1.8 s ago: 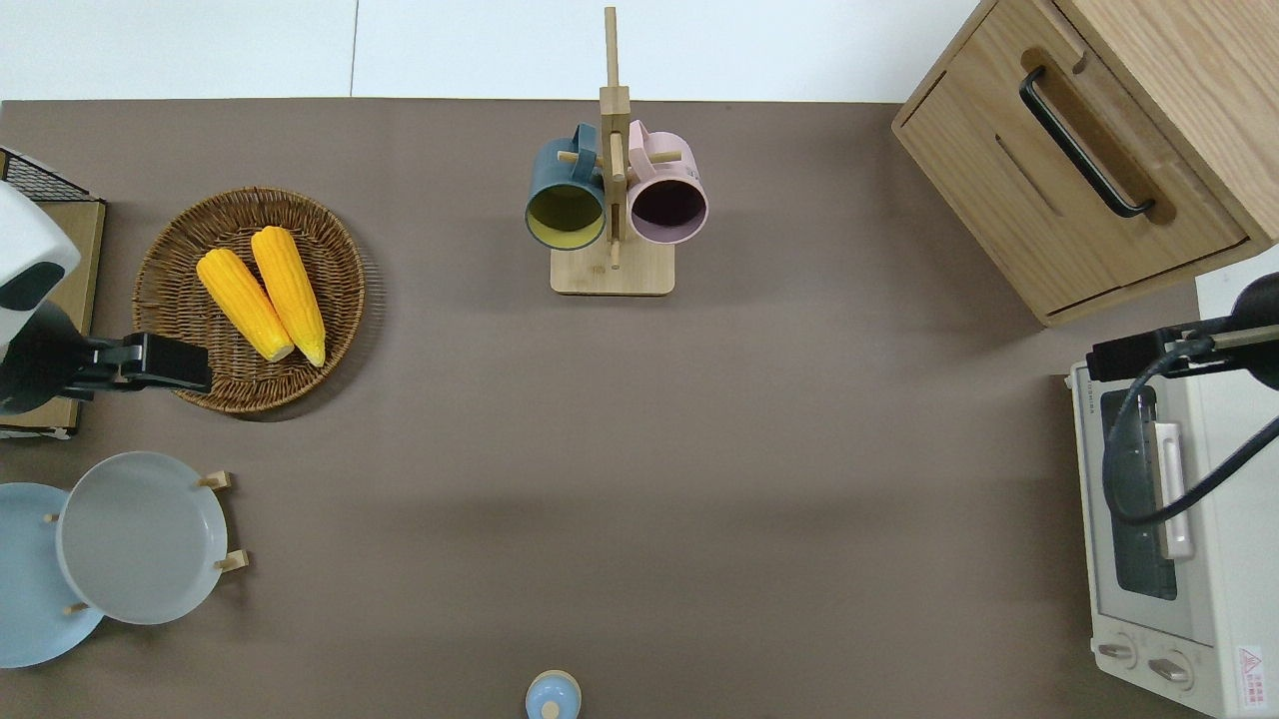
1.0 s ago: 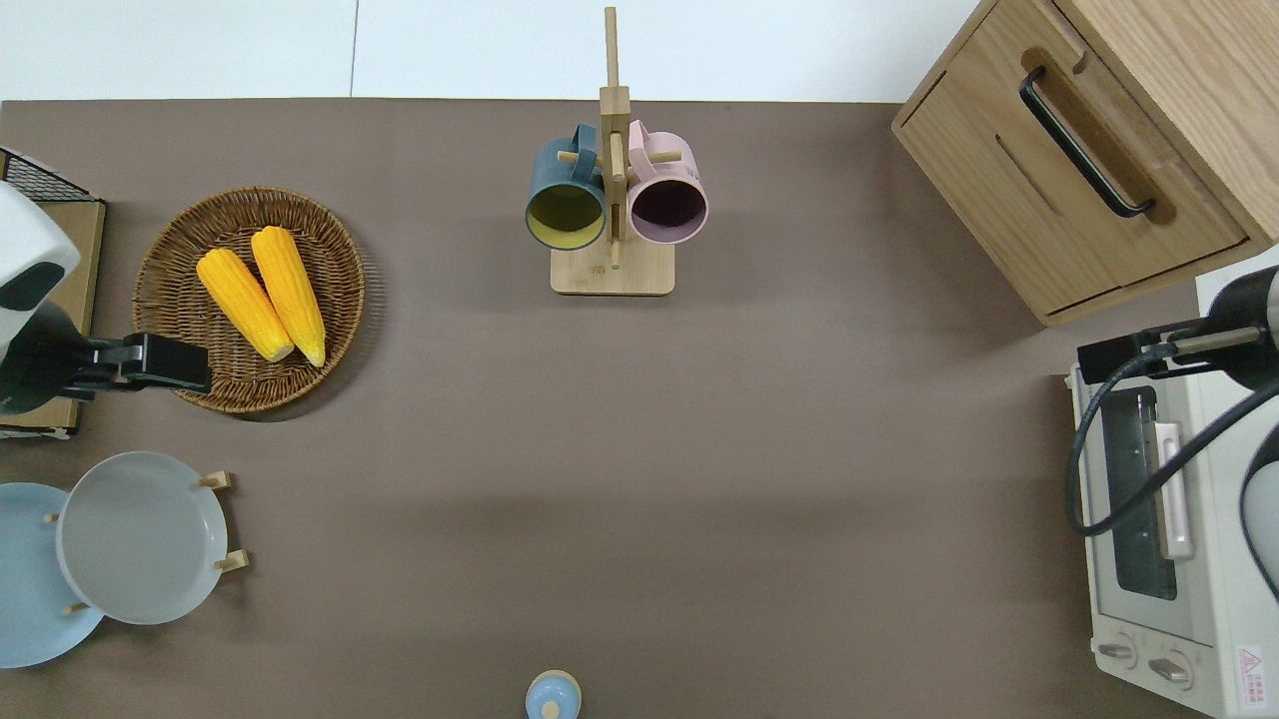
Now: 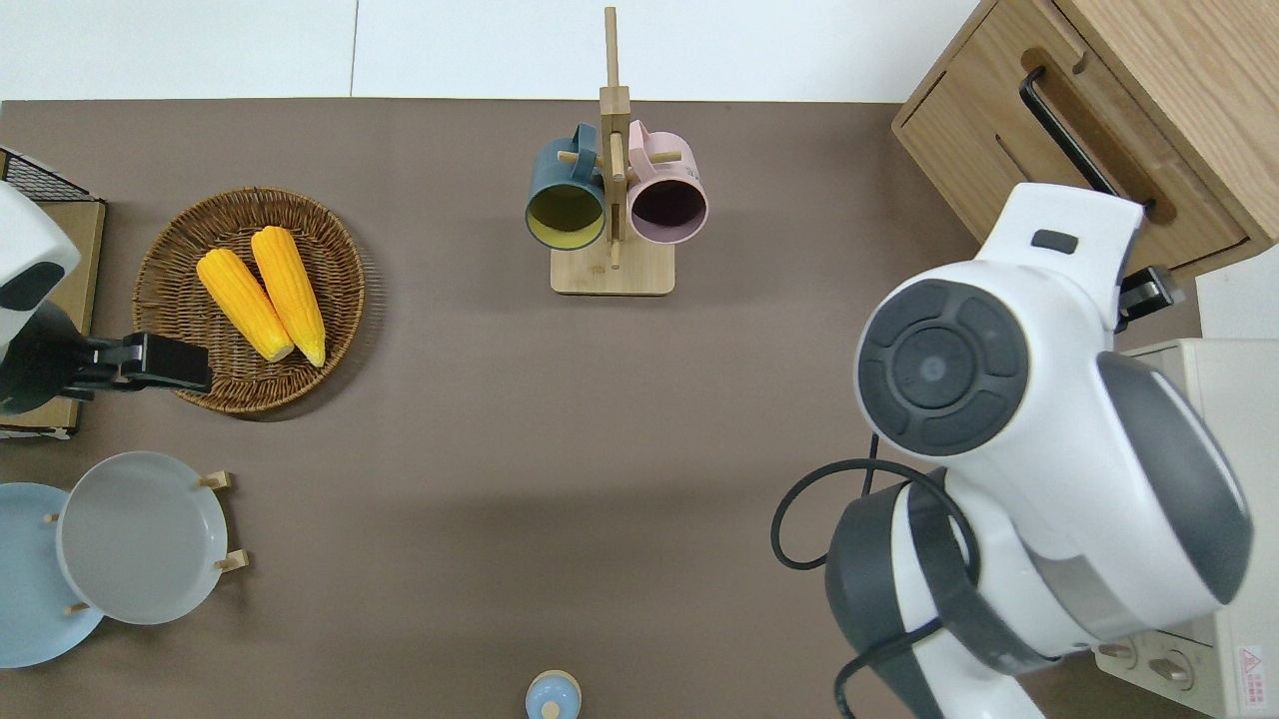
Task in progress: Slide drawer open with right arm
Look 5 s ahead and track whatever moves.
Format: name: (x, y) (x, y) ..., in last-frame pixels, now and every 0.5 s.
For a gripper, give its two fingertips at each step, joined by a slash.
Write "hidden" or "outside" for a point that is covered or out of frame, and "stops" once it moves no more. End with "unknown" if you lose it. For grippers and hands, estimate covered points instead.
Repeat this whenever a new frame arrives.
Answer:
robot's right gripper: (1146, 306)/(1031, 353) (1092, 296)/(991, 344) (1037, 306)/(968, 349) (1038, 271)/(982, 315) (1035, 272)/(981, 314) (1066, 265)/(1008, 306) (1086, 242)/(1027, 282) (1107, 216)/(1044, 256) (1134, 195)/(1068, 238) (1152, 175)/(1086, 220) (1155, 173)/(1096, 212)

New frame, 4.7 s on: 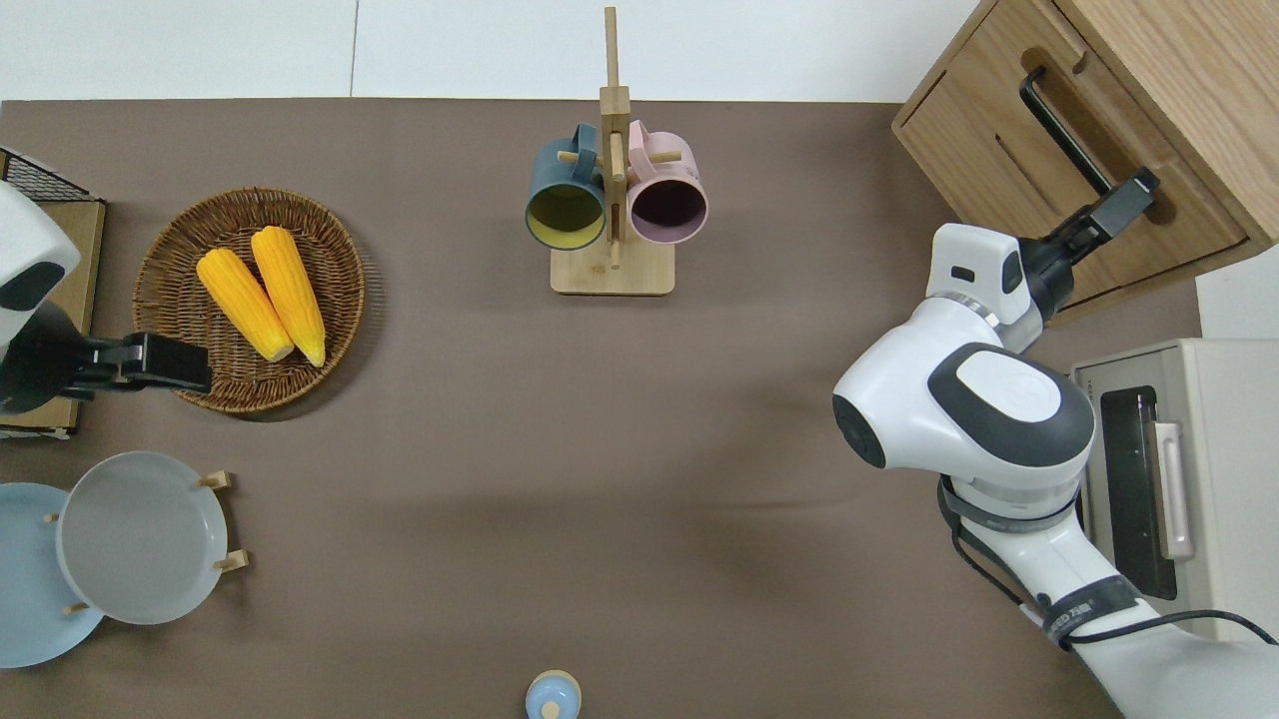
wooden drawer with black handle: (1183, 96) (1183, 96) (1183, 96) (1183, 96) (1182, 96) (1180, 97) (1167, 105) (1131, 123) (1096, 142) (1066, 157) (1037, 172)
small green carton: hidden hidden hidden hidden hidden hidden (1139, 146) (1112, 160) (1075, 180) (1045, 195) (1015, 210)
robot's right gripper: (1154, 174)/(1087, 218) (1152, 175)/(1110, 203) (1145, 170)/(1114, 190) (1131, 167)/(1109, 183) (1125, 168)/(1111, 178) (1120, 171)/(1107, 180) (1100, 183)/(1087, 191) (1063, 205)/(1051, 213) (1016, 226)/(1005, 234) (980, 243)/(969, 251) (947, 262)/(937, 270)

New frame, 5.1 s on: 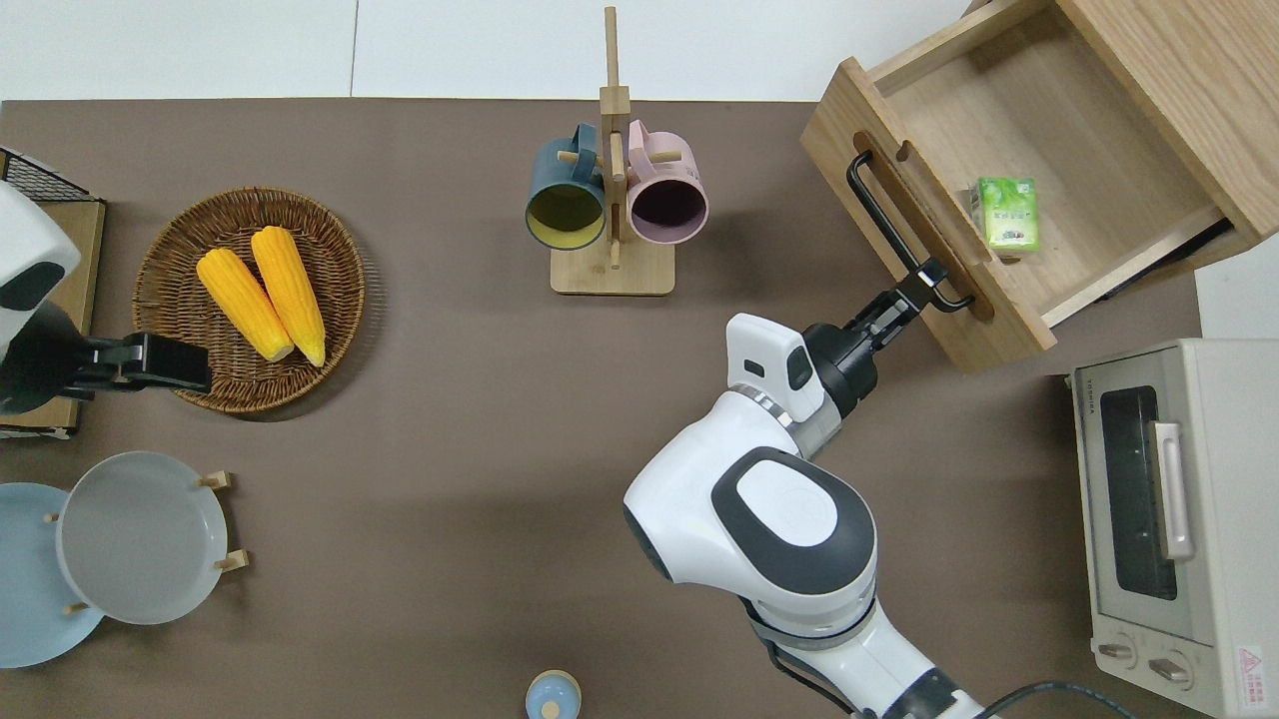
wooden drawer with black handle: (1029, 176) (1020, 180) (996, 193) (983, 201) stops
small green carton: (1007, 214) (998, 220) (971, 237) (956, 247) stops
robot's right gripper: (944, 263)/(934, 271) (925, 275)/(915, 283) (895, 293)/(886, 301) (885, 301)/(877, 308) (884, 299)/(873, 309) (883, 272)/(843, 313) (880, 274)/(832, 315) (891, 282)/(825, 324) (921, 301)/(839, 344) (935, 335)/(840, 373) (978, 363)/(869, 403)

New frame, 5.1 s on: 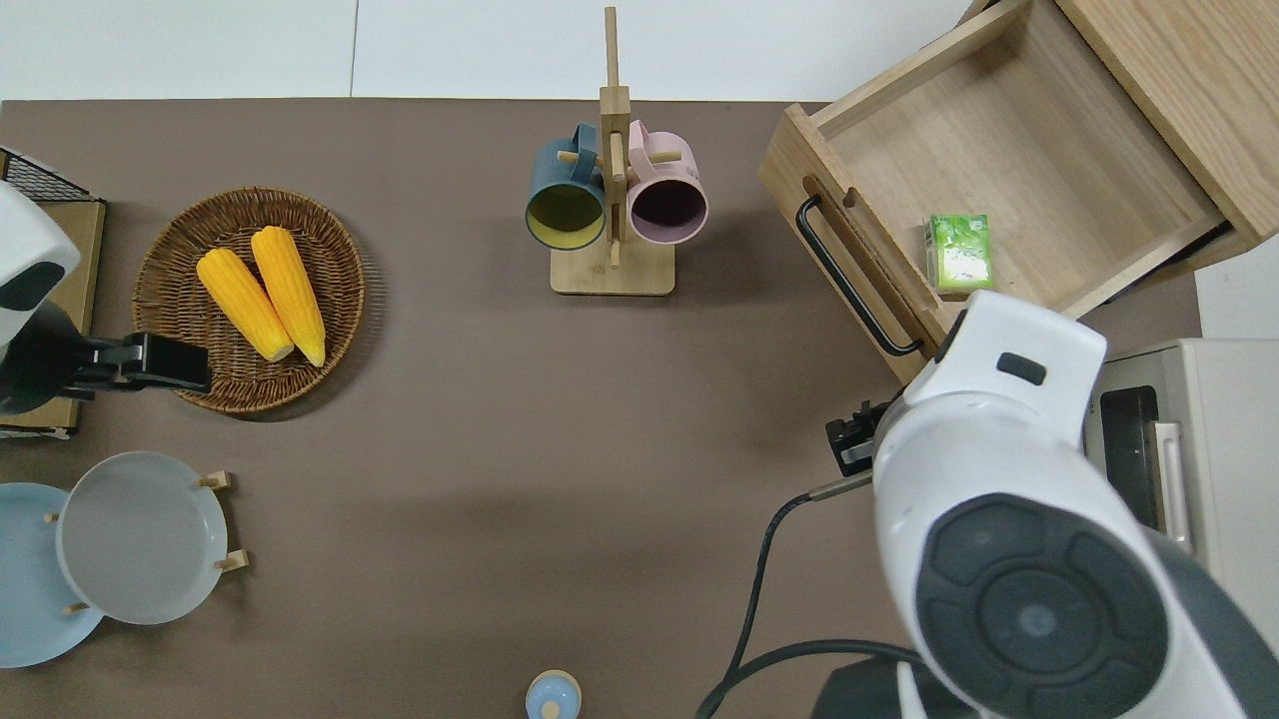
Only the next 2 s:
robot's right gripper: (989, 372)/(877, 410) (1040, 376)/(928, 408) (1098, 378)/(990, 399) (1114, 369)/(1009, 385) (1103, 383)/(1002, 398)

